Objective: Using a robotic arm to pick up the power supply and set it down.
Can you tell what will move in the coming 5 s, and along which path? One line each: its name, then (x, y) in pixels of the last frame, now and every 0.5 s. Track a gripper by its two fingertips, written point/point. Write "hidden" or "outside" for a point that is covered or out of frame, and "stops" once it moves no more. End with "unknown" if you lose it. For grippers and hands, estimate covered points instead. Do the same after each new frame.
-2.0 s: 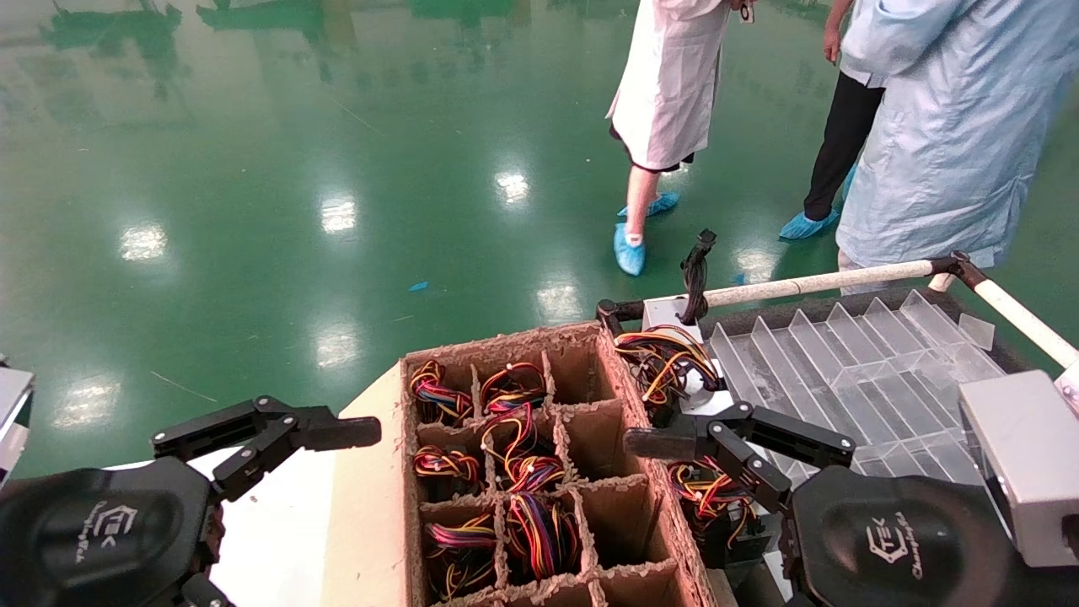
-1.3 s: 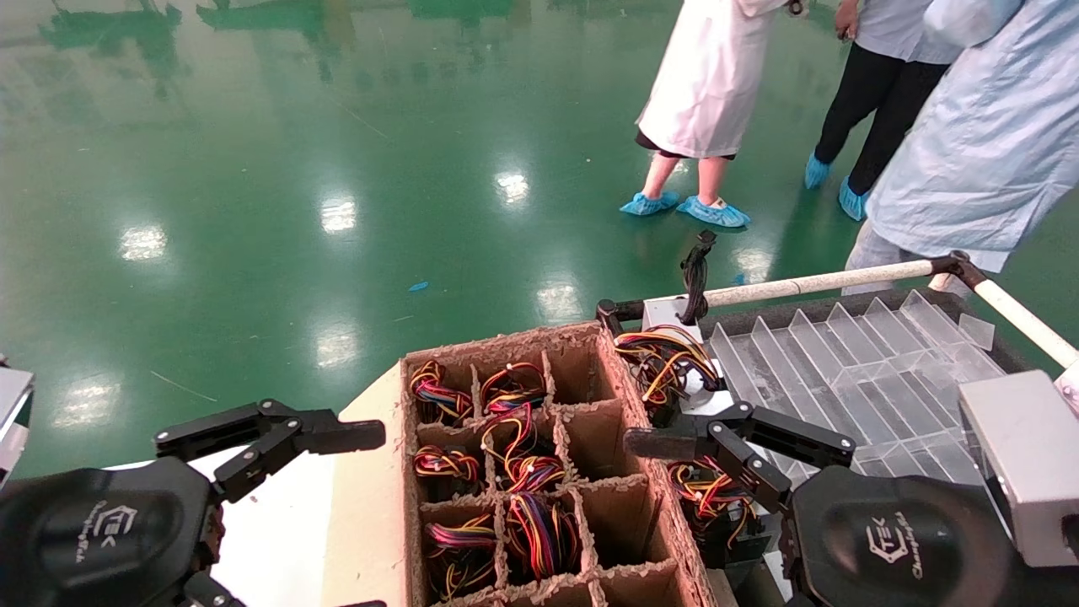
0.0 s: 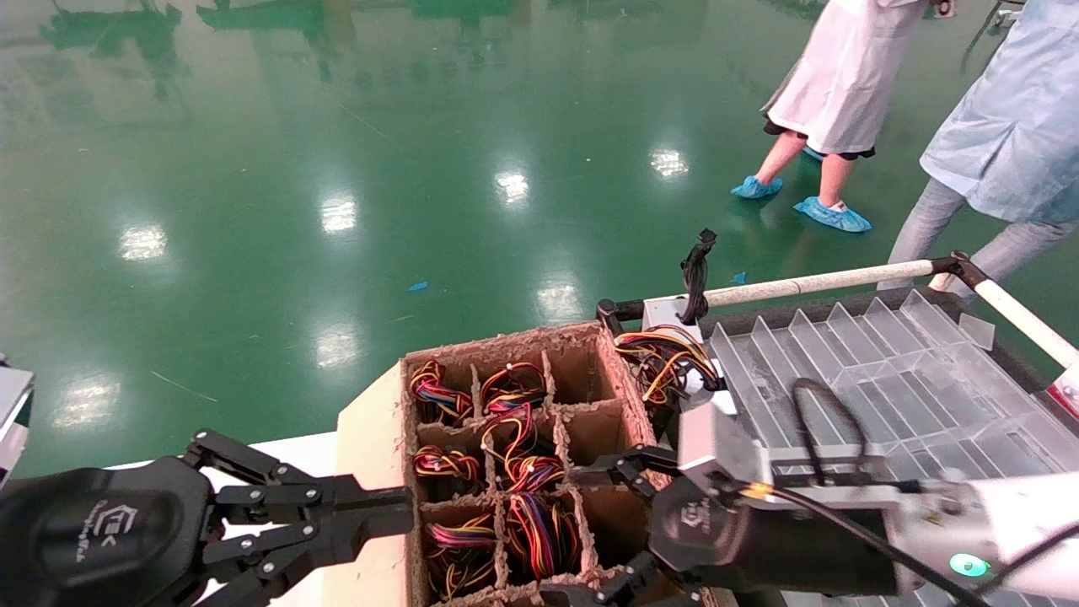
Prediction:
grey power supply with coloured cables: (541, 538) (541, 538) (541, 538) (541, 538) (537, 535) (567, 434) (605, 309) (740, 212) (808, 234) (802, 287) (753, 293)
robot's left gripper: (411, 516)/(411, 491) (412, 508)/(412, 499) (412, 508)/(412, 499) (412, 508)/(412, 499) (411, 518)/(411, 490) (404, 554)/(402, 461) (385, 597)/(386, 435) outside/(379, 427) stops
robot's right gripper: (561, 591)/(575, 498) (540, 587)/(557, 508) (534, 588)/(547, 530) (537, 574)/(543, 549) (537, 553)/(538, 547) (552, 447)/(553, 443) (636, 221)/(637, 217) (776, 89)/(778, 86) (834, 150)/(836, 146) (818, 199)/(819, 195) (760, 215)/(761, 212)

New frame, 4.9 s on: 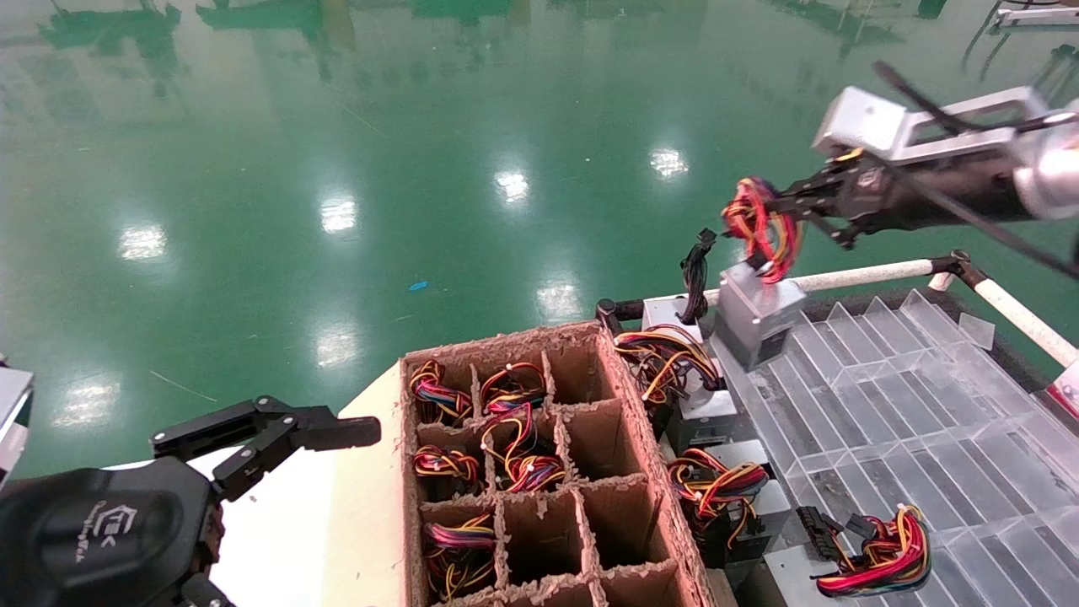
grey power supply with coloured cables: (759, 288) (730, 312) (729, 315) (728, 318) (736, 320) (746, 322) (754, 325) (758, 332) (763, 332) (761, 338) (758, 345)
robot's right gripper: (771, 212)/(773, 208) (735, 234)/(737, 231) (734, 244)/(736, 242) (735, 246)/(736, 243) (752, 259)/(754, 257) (784, 272)/(786, 269) (807, 292)/(809, 290) (823, 303)/(825, 300) (839, 301)/(841, 299) (841, 301)/(844, 298) (806, 287)/(808, 284)

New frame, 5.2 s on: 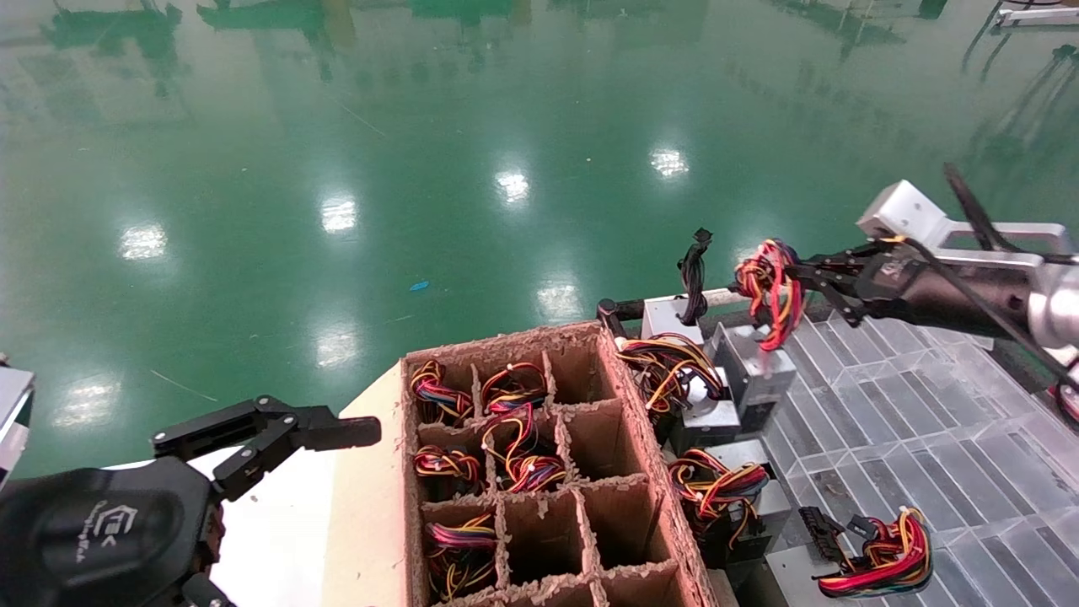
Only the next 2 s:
grey power supply with coloured cables: (757, 347) (744, 333) (735, 326) stops
robot's right gripper: (788, 275)/(790, 272) (761, 272)/(763, 269) (759, 272)/(762, 267) (754, 280)/(768, 262) (721, 289)/(752, 251)

